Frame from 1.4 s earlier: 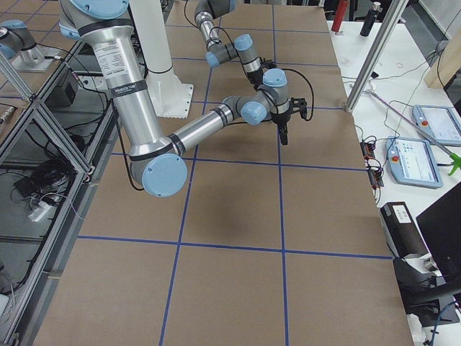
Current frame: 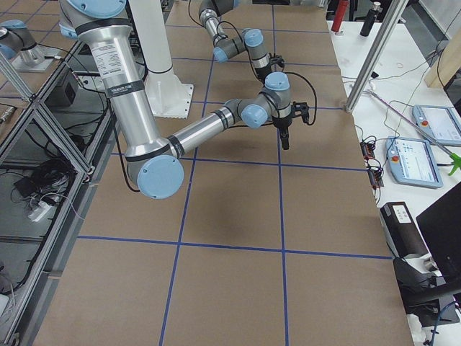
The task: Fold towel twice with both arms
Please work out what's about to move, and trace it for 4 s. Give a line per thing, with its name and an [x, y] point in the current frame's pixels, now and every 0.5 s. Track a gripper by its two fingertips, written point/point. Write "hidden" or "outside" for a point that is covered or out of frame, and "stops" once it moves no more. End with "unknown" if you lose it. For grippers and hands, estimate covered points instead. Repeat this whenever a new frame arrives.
robot's left gripper: [270, 91]/[275, 98] [268, 59]/[268, 67] [270, 26]/[267, 34] outside/[262, 7] outside outside stops
robot's right gripper: [284, 134]/[286, 149] [285, 165]/[290, 183] [281, 208]/[289, 230] [275, 228]/[283, 254] [282, 221]/[290, 247] [279, 222]/[286, 248] [278, 222]/[284, 248] stops

